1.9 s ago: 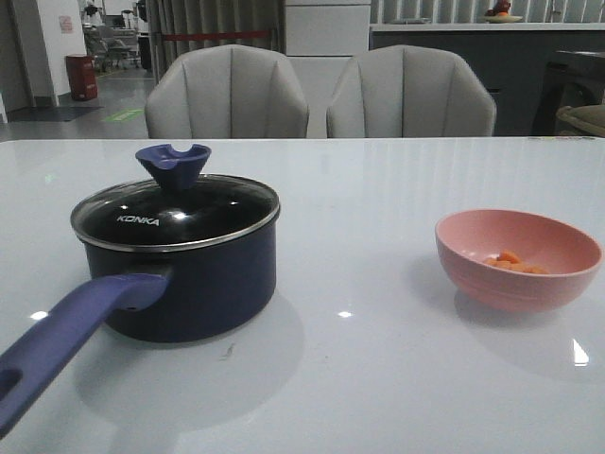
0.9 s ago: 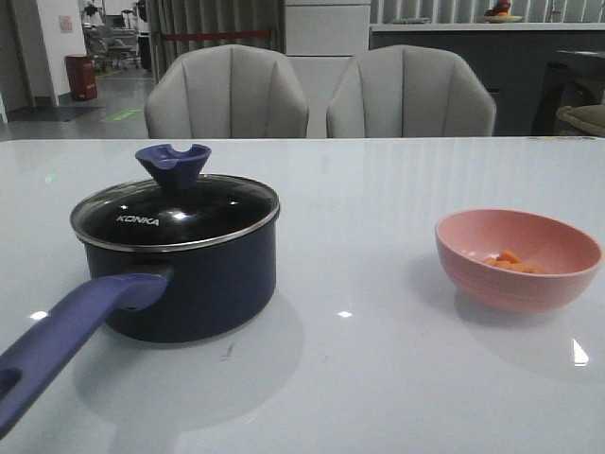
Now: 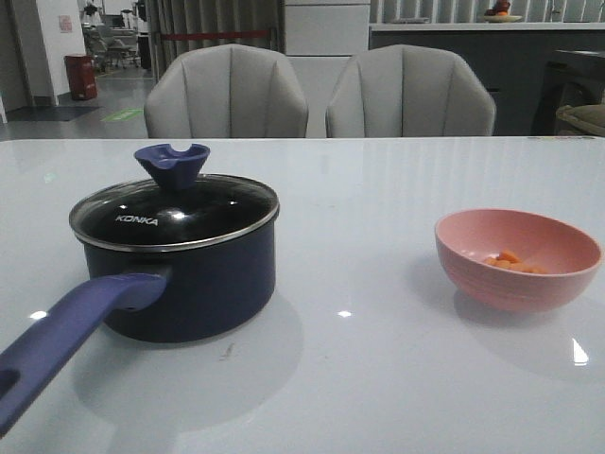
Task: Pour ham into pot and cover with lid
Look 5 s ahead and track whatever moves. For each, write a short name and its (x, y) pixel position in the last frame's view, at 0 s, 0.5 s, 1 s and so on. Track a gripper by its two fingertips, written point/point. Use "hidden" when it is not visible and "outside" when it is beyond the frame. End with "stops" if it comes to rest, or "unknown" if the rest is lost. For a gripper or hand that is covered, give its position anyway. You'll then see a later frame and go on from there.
left gripper: outside outside outside outside outside (33, 74)/(127, 77) (101, 118)/(195, 125) (126, 151)/(221, 159) (128, 163)/(225, 168) (132, 168)/(230, 171) (136, 182)/(228, 185)

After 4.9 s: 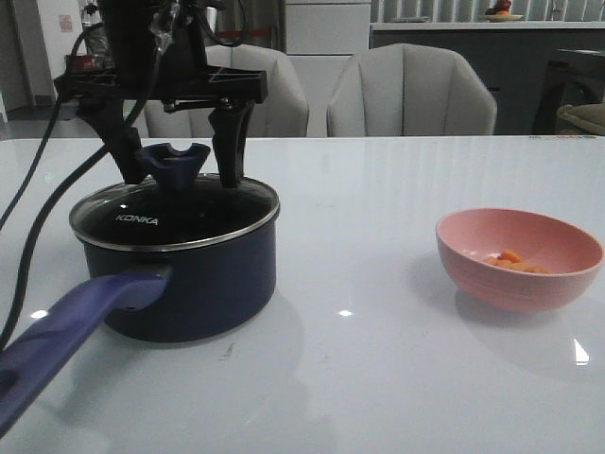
glass lid with blue knob: (175, 204) (175, 204) (146, 180) (117, 156) (87, 147) (52, 203) (16, 259) (8, 268) (8, 256) (12, 272) (16, 290)
left gripper: (135, 182)/(230, 185) (138, 182)/(221, 185) (109, 157)/(192, 161) (80, 132)/(162, 136) (52, 123)/(128, 128) (28, 180)/(71, 184) (5, 237)/(14, 240) (0, 247)/(0, 250) (0, 235)/(1, 238) (0, 254)/(5, 257) (0, 275)/(8, 278)

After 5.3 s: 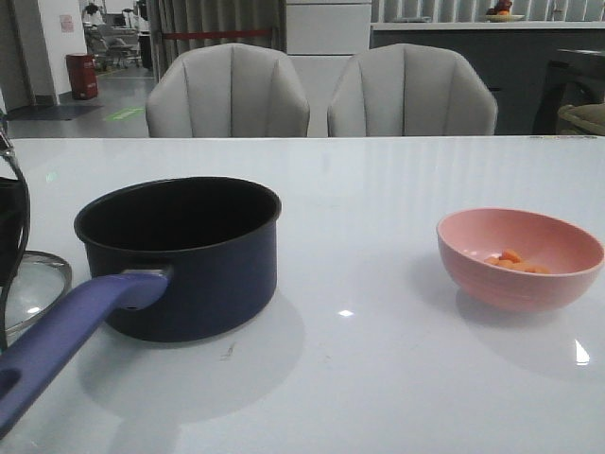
pink bowl: (519, 260) (519, 260) (519, 260) (519, 260) (519, 260) (519, 260) (519, 260) (519, 260) (519, 260) (518, 260) (437, 195)
orange ham slices: (515, 266) (515, 266) (515, 266) (515, 266) (515, 266) (515, 266) (515, 266) (515, 266) (515, 266) (515, 265) (434, 204)
left gripper: (0, 276)/(8, 280) (0, 172)/(2, 175) outside outside outside outside outside outside outside outside outside
right gripper: outside outside outside outside outside outside outside outside (586, 173)/(603, 185) (561, 255)/(603, 266) (480, 193)/(516, 202)

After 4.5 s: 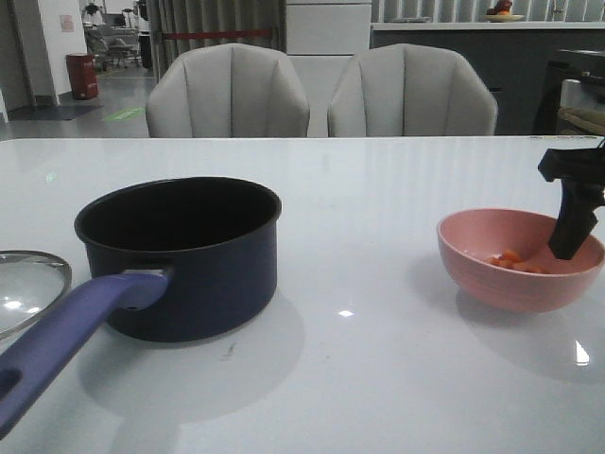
pink bowl: (519, 260) (437, 196) (356, 131) (210, 66) (177, 49) (160, 61) (158, 89) (159, 101) (193, 60) (285, 51) (459, 136)
orange ham slices: (515, 266) (434, 204) (353, 142) (209, 90) (180, 86) (173, 90) hidden hidden hidden hidden hidden
right gripper: (562, 255)/(603, 267) (480, 193)/(516, 202) (398, 132)/(427, 137) (263, 68)/(286, 72) (217, 47)/(243, 53) (189, 72)/(212, 78) (196, 120)/(216, 127) (198, 145)/(215, 153) (224, 76)/(243, 84) (333, 39)/(360, 45) (498, 137)/(524, 142)

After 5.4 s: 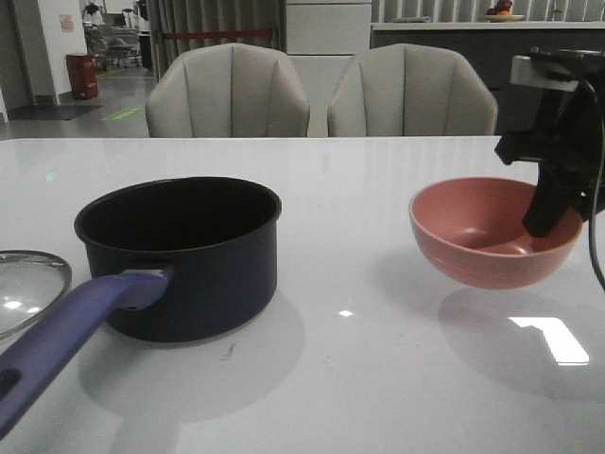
pink bowl: (495, 232) (494, 263) stops
right gripper: (535, 233)/(560, 236) (519, 268)/(576, 270) outside outside outside outside outside outside outside outside outside

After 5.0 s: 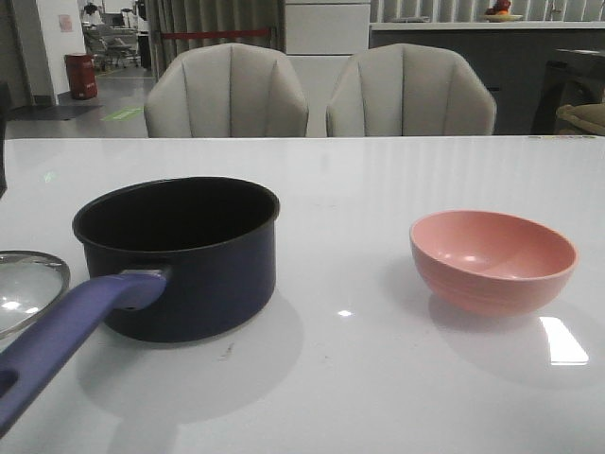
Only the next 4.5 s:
glass lid with blue knob: (17, 290) (17, 290) (17, 290) (17, 290) (17, 290) (18, 290) (20, 267) (43, 223) (97, 201) (152, 178)
left gripper: (0, 191)/(0, 195) (0, 239)/(9, 243) (0, 254)/(13, 258) (0, 258)/(8, 262) (0, 267)/(13, 271) (0, 270)/(9, 274) (0, 245)/(7, 250) (19, 199)/(37, 203) (64, 177)/(109, 182) (110, 155)/(180, 161)

